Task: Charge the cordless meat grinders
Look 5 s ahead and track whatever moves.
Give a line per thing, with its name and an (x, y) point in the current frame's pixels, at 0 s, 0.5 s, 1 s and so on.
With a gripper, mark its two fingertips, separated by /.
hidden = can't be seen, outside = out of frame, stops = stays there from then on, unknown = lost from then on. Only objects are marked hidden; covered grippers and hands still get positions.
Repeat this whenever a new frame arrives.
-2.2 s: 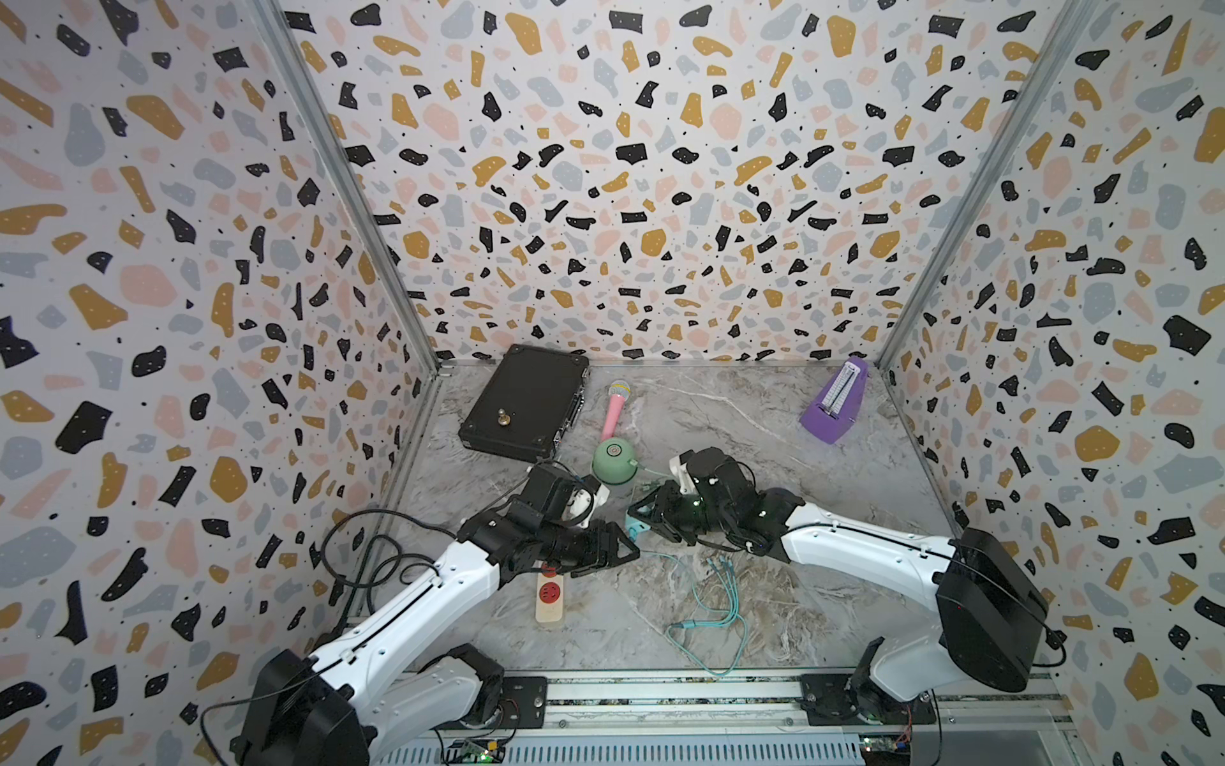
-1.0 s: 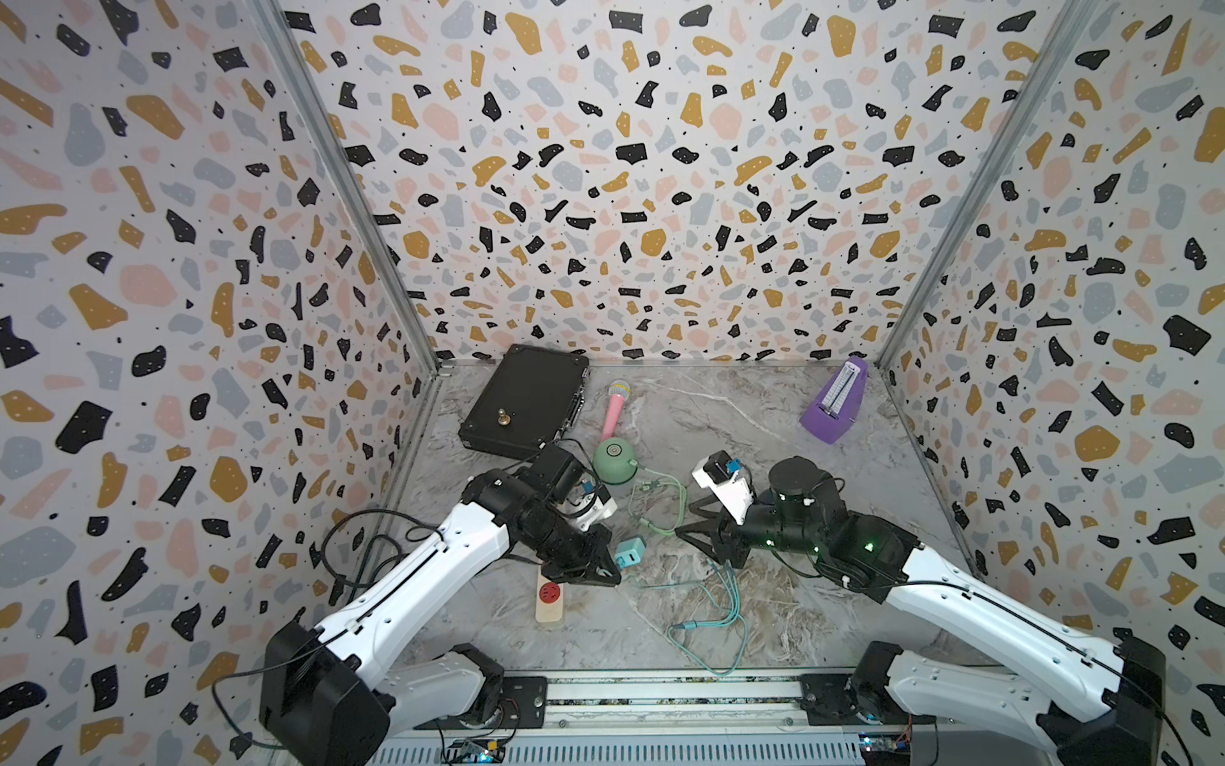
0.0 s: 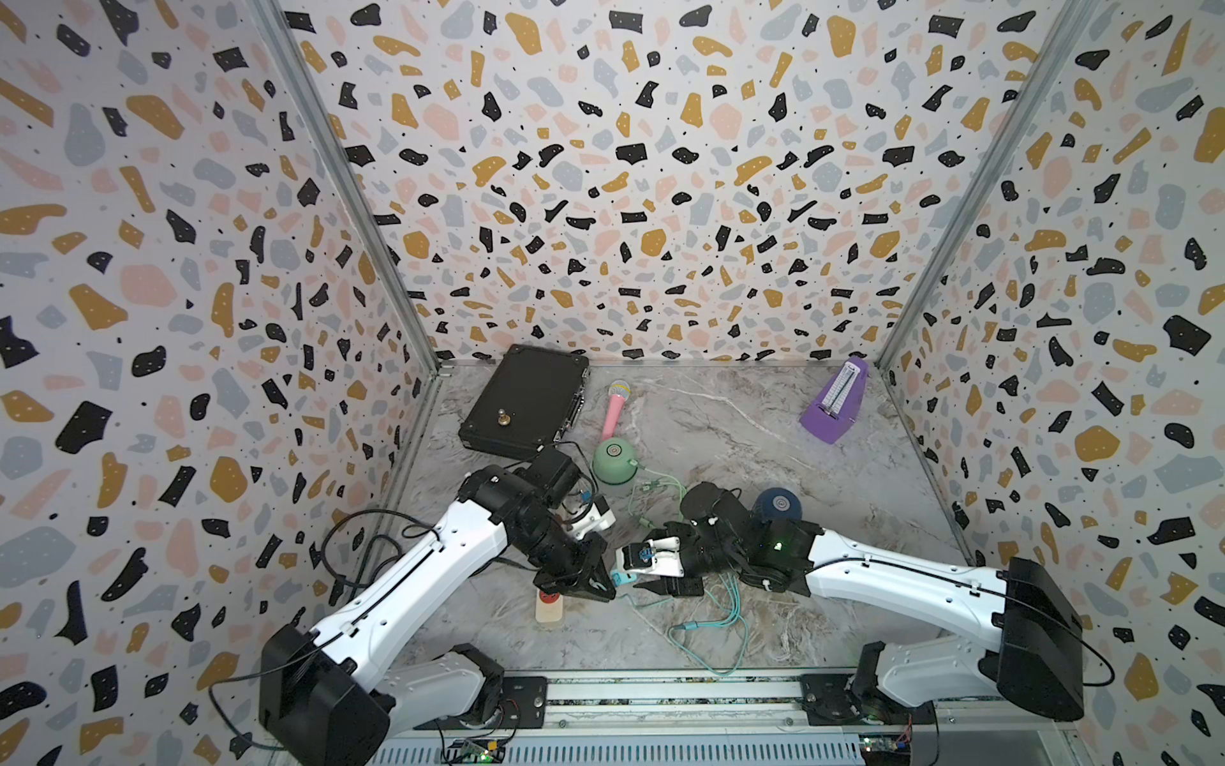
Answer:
teal charger plug: (622, 576) (625, 582) (630, 576) (635, 570) (636, 574) (647, 574) (657, 575) (655, 578) (643, 576) (633, 580) (628, 592)
left gripper: (614, 596)/(614, 576) (616, 596)/(614, 578) (616, 581)/(609, 562) (620, 574)/(609, 556) (629, 566)/(622, 550) (644, 569)/(637, 554) (656, 574)/(649, 560) (655, 574)/(652, 561) (643, 573)/(645, 562) (633, 578)/(639, 568) (625, 590)/(632, 579)
right gripper: (624, 567)/(634, 584) (623, 574)/(631, 591) (628, 568)/(634, 586) (636, 558)/(639, 576) (641, 558)/(641, 577) (649, 555)/(651, 572) (657, 556)/(661, 571) (663, 553)/(668, 570) (670, 538)/(671, 562) (664, 534)/(665, 562) (640, 549)/(644, 574)

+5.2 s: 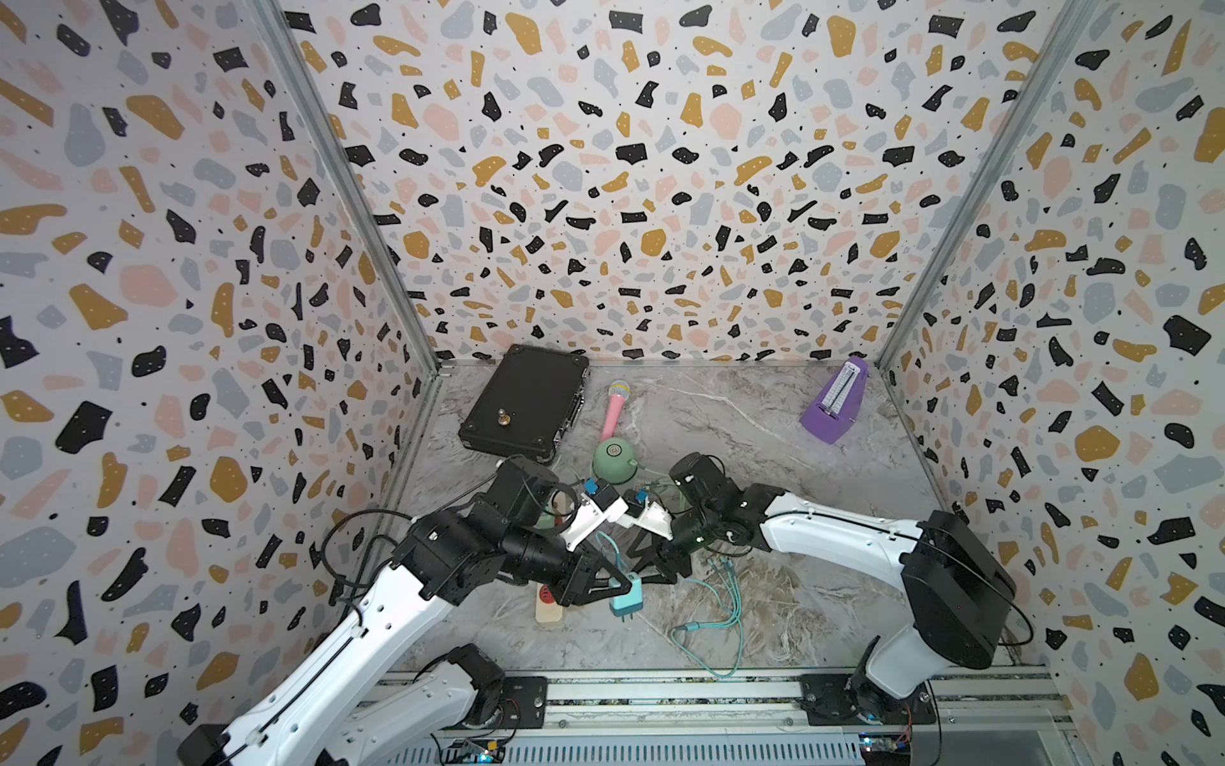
teal charger plug: (626, 597) (599, 582) hidden hidden hidden hidden hidden hidden hidden hidden hidden
left gripper: (622, 596)/(630, 584) (597, 582)/(607, 571) (547, 569)/(563, 565) (542, 578)/(561, 578) (540, 580)/(559, 580) (542, 578)/(561, 578) (542, 578)/(561, 578) (547, 576)/(567, 576) stops
right gripper: (630, 555)/(636, 578) (637, 540)/(643, 546) (649, 519)/(653, 525) (649, 539)/(653, 544) (647, 548)/(651, 553) (647, 550)/(651, 555) stops

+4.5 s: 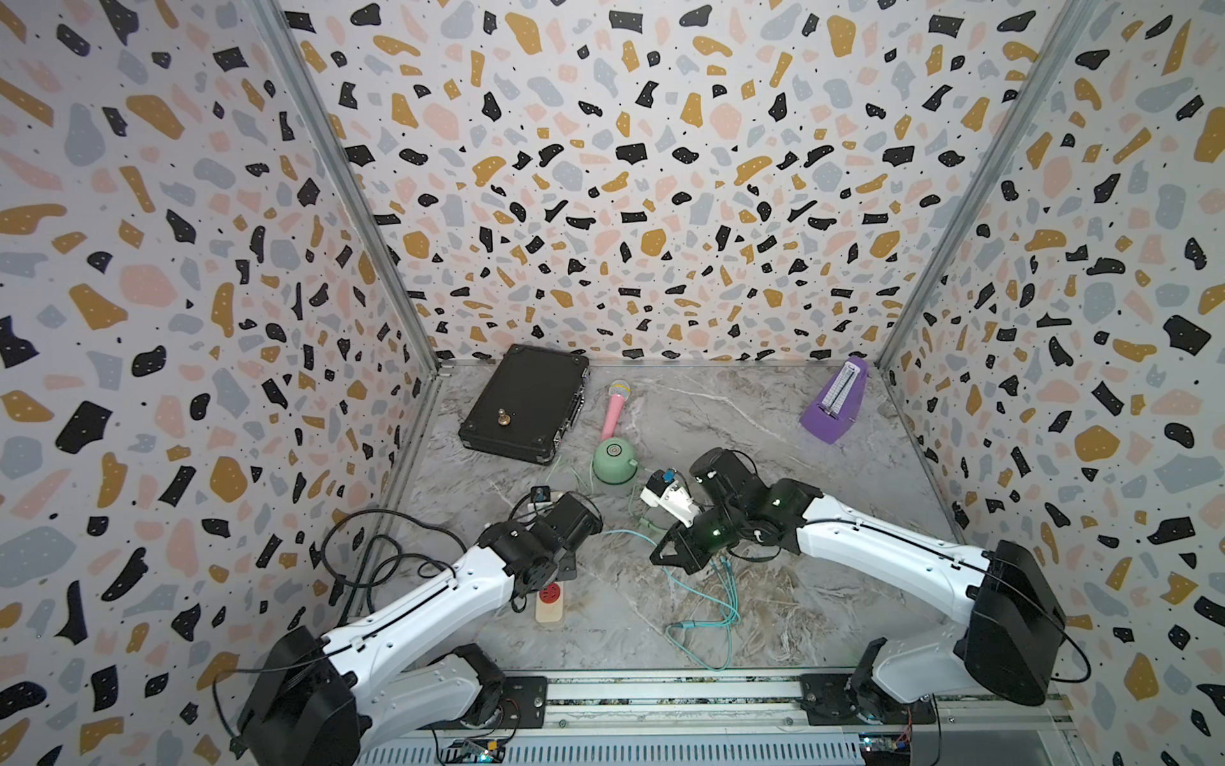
left gripper: (551, 574)/(572, 576) (550, 573)/(572, 570) (551, 576)/(574, 572) (560, 572)/(585, 566) (567, 574)/(591, 569) (570, 578)/(597, 571) (565, 586)/(597, 576) (574, 555)/(603, 548) (620, 534)/(618, 511) (633, 534)/(629, 511) (632, 538)/(628, 515)
right gripper: (651, 557)/(655, 563) (649, 557)/(653, 563) (657, 545)/(660, 551) (674, 537)/(678, 543) (678, 536)/(681, 542) (676, 536)/(680, 542) (683, 544)/(687, 550) (693, 553)/(701, 563) (720, 563)/(729, 576) (729, 569)/(739, 584) (728, 571)/(739, 586)

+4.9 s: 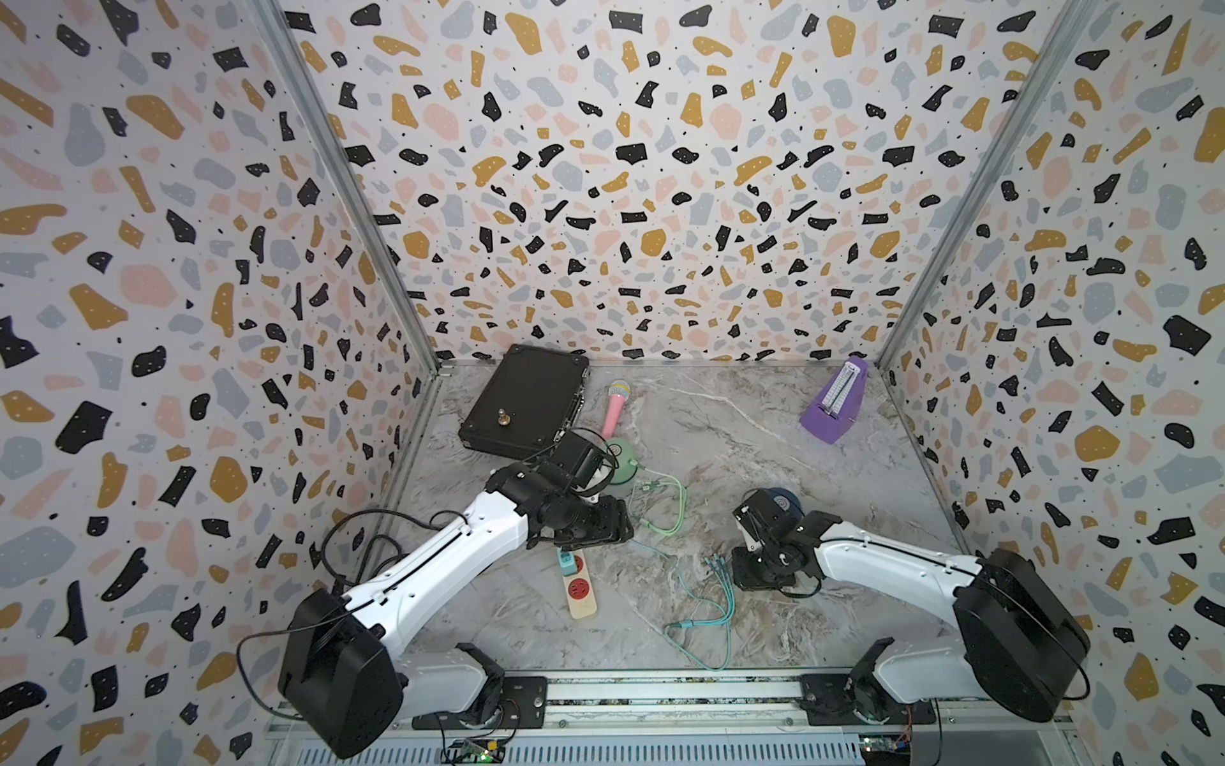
right gripper: (729, 571)/(741, 586) (722, 571)/(731, 586) (709, 567)/(718, 578) (693, 570)/(698, 578) (693, 566)/(698, 573) (711, 574)/(717, 582) (728, 592)/(734, 602) (722, 582)/(730, 593) (717, 574)/(727, 585) (714, 569)/(723, 578) (712, 565)/(722, 573)

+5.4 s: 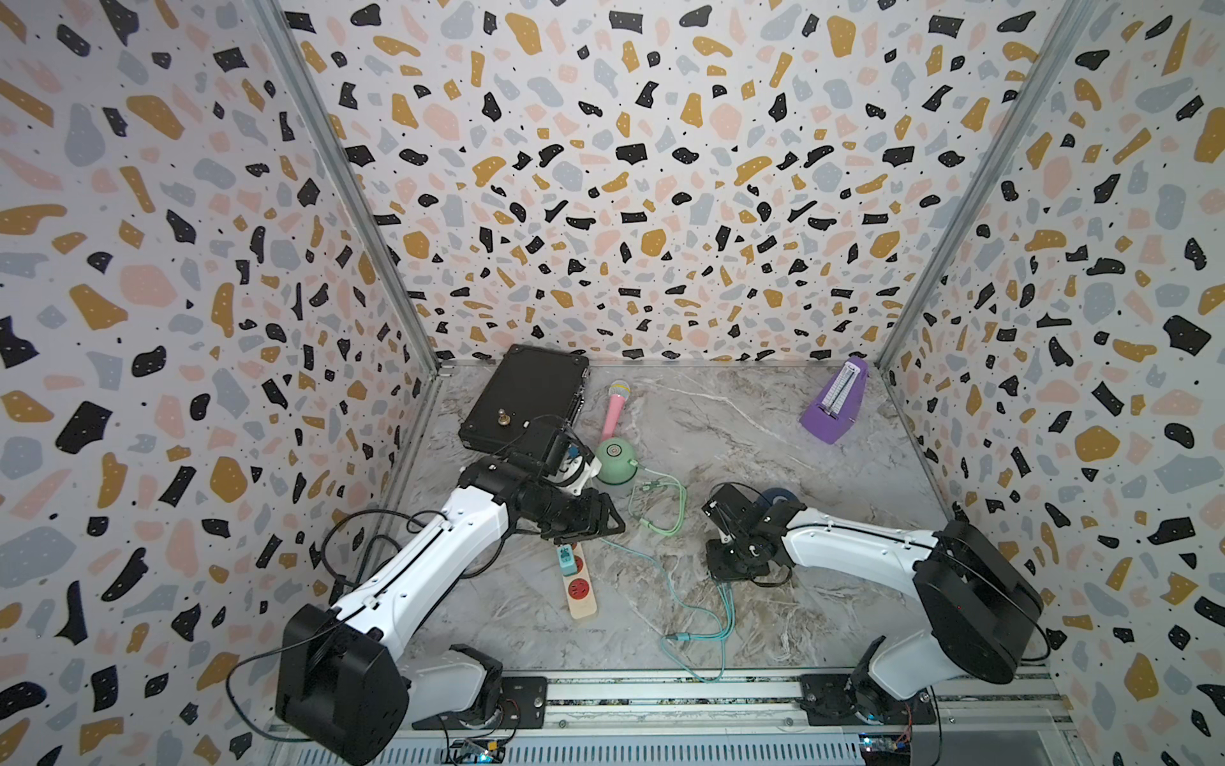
teal charging cable: (693, 617) (689, 617) (686, 617) (682, 615) (678, 613) (676, 607) stops
left gripper: (624, 530)/(618, 513) (625, 530)/(619, 512) (626, 529)/(620, 511) (643, 529)/(639, 514) (666, 529)/(663, 518) (682, 522)/(682, 513) stops
right gripper: (712, 573)/(722, 580) (708, 570)/(717, 580) (703, 567)/(713, 580) (694, 560)/(701, 571) (684, 551)/(688, 560) (681, 542)/(685, 548) (683, 532)/(687, 538) stops

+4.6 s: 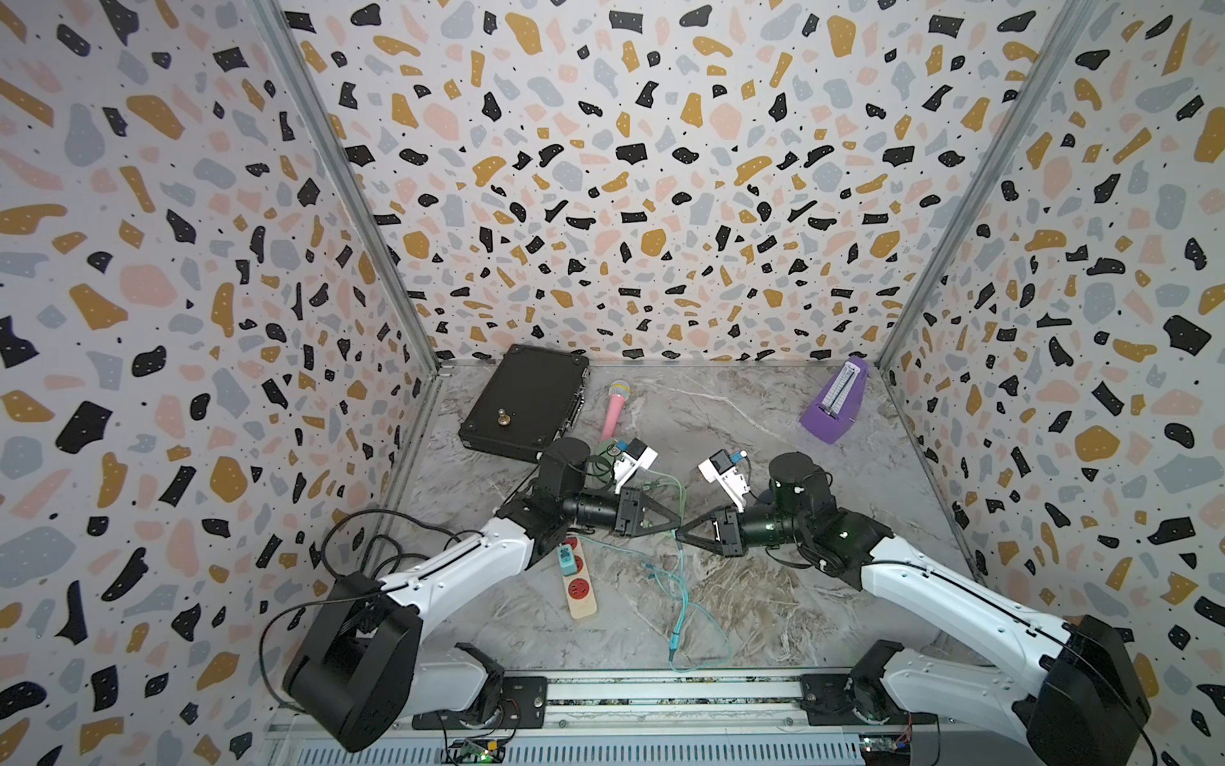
teal charging cable: (674, 601) (674, 603) (673, 599) (672, 595) (674, 594) (686, 605) (706, 620) (717, 614) (737, 590) (740, 570) (729, 569)
blue cordless meat grinder: (777, 511) (777, 511) (777, 511) (777, 511) (777, 511) (777, 511) (777, 511) (777, 511) (776, 511) (764, 510) (725, 506)
left gripper: (680, 527)/(680, 519) (676, 527)/(676, 519) (674, 523)/(674, 515) (673, 518)/(673, 511) (671, 512)/(672, 504) (674, 505)/(676, 497) (696, 529)/(700, 519) (722, 513)/(724, 504) (722, 507)/(725, 497) (688, 493)/(693, 483) (681, 494)/(687, 484)
right gripper: (676, 532)/(680, 538) (674, 534)/(678, 540) (672, 534)/(675, 541) (670, 534)/(673, 541) (674, 539)/(677, 546) (705, 563)/(709, 570) (744, 583)/(748, 589) (775, 574)/(781, 583) (802, 552)/(811, 564) (783, 515)/(790, 529) (747, 513)/(750, 529)

